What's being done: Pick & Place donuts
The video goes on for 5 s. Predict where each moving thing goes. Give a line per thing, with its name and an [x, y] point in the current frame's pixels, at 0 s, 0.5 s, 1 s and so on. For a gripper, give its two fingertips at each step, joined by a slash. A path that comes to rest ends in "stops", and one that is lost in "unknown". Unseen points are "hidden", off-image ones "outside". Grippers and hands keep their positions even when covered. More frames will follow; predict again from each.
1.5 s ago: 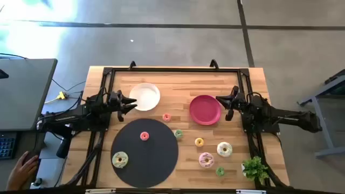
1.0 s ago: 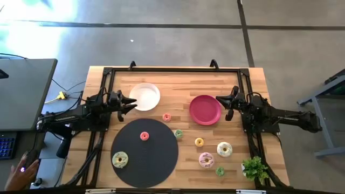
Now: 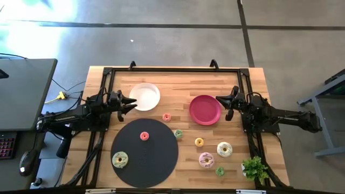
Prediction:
robot's left gripper: [137, 101]/[137, 105] [137, 101]/[137, 105] [137, 101]/[137, 106] [137, 101]/[137, 105] [137, 101]/[137, 105] [134, 95]/[134, 99] [130, 90]/[131, 95] [133, 90]/[134, 95] [139, 92]/[141, 97] stops
robot's right gripper: [216, 98]/[216, 98] [216, 98]/[216, 98] [216, 98]/[216, 98] [216, 98]/[216, 98] [216, 98]/[216, 98] [218, 93]/[218, 93] [218, 95]/[219, 93] [211, 99]/[212, 94] [213, 132]/[213, 128] [226, 149]/[226, 144] [225, 148]/[225, 145]

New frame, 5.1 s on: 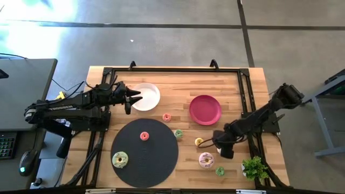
large white sprinkled donut: [224, 149] hidden hidden hidden hidden [212, 111] stops
large pink drizzled donut: [206, 160] [206, 160] [206, 160] [206, 160] [206, 160] [206, 160] [206, 160] [206, 160] [205, 158] [203, 147] [204, 127]
robot's right gripper: [225, 148]/[225, 146] [204, 113]/[204, 113] [208, 101]/[208, 101] [209, 105]/[209, 104] [212, 109]/[214, 105] [210, 108]/[211, 103] [206, 142]/[205, 137] [207, 160]/[208, 155] [206, 158]/[206, 155] [198, 136]/[198, 135] [205, 101]/[205, 101]

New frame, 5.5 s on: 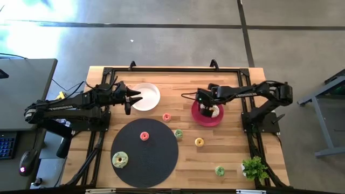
large green drizzled donut: [120, 160] [120, 160] [120, 160] [120, 160] [120, 160] [119, 159] [117, 158] [121, 156] [134, 148] [147, 140] [173, 128]
robot's left gripper: [141, 93]/[142, 97] [141, 93]/[142, 98] [139, 110]/[138, 115] [128, 131]/[125, 135] [123, 151]/[121, 156] [123, 153]/[122, 158] [120, 153]/[119, 157] [117, 150]/[116, 155] [118, 153]/[117, 158] [129, 148]/[129, 149] [180, 115]/[180, 116]
robot's right gripper: [205, 102]/[205, 102] [203, 103]/[204, 100] [201, 105]/[202, 100] [201, 102]/[201, 97] [195, 100]/[197, 95] [192, 101]/[194, 97] [191, 102]/[192, 97] [189, 103]/[191, 98] [189, 103]/[191, 98] [192, 103]/[193, 99] [223, 108]/[225, 105]

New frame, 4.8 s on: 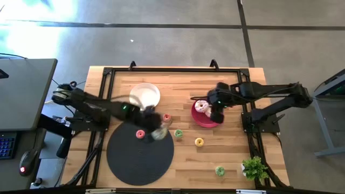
large green drizzled donut: [159, 132] [195, 121] [203, 119] stops
robot's left gripper: [160, 127]/[160, 127] [196, 117]/[196, 117] [202, 115]/[203, 116] [200, 109]/[201, 114] [180, 102]/[180, 108] [151, 102]/[152, 108] [141, 122]/[141, 128] [141, 123]/[141, 129] [141, 123]/[141, 128] [132, 120]/[133, 126] [130, 118]/[131, 124]
robot's right gripper: [209, 107]/[210, 104] [229, 112]/[231, 109] [235, 113]/[237, 111] [230, 114]/[232, 111] [221, 118]/[223, 115] [194, 120]/[195, 116] [173, 121]/[174, 114] [164, 120]/[164, 113] [162, 115]/[162, 110] [152, 100]/[153, 99] [151, 95]/[151, 95]

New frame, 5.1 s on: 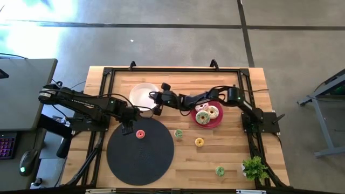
small coral pink donut: [140, 134] [140, 134] [140, 134] [140, 134] [141, 130] [142, 125] [144, 121] [142, 103] [140, 97] [141, 102] hidden
robot's left gripper: [130, 118]/[131, 124] [130, 118]/[131, 124] [130, 118]/[132, 124] [139, 124]/[139, 130] [140, 128]/[140, 134] [140, 129]/[140, 132] [144, 123]/[144, 123] [141, 100]/[141, 100] [141, 96]/[141, 96] [140, 102]/[141, 103] [142, 98]/[143, 102]
robot's right gripper: [150, 96]/[150, 96] [149, 100]/[149, 98] [147, 104]/[148, 97] [156, 100]/[157, 94] [165, 90]/[167, 84] [169, 82]/[171, 77] [173, 79]/[175, 73] [177, 100]/[177, 94] [184, 129]/[183, 125] [179, 130]/[178, 125] [179, 129]/[179, 125]

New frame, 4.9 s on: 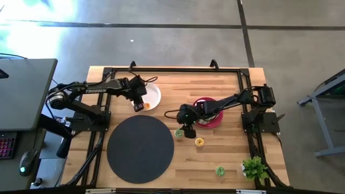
small mint green donut: [178, 133] [178, 133] [178, 133] [178, 133] [175, 128] [163, 100] [155, 97] [152, 99] stops
robot's left gripper: [142, 98]/[143, 102] [143, 99]/[144, 103] [148, 98]/[149, 102] [142, 100]/[144, 104] [143, 98]/[145, 102] [143, 98]/[145, 102] [138, 86]/[140, 90] [136, 86]/[138, 90] stops
robot's right gripper: [179, 130]/[179, 125] [179, 129]/[178, 124] [179, 129]/[178, 124] [178, 131]/[178, 126] [177, 132]/[177, 131] [162, 99]/[162, 99] [153, 97]/[153, 96] [152, 99]/[152, 97] [151, 101]/[152, 96] [174, 111]/[174, 106] [200, 143]/[200, 138]

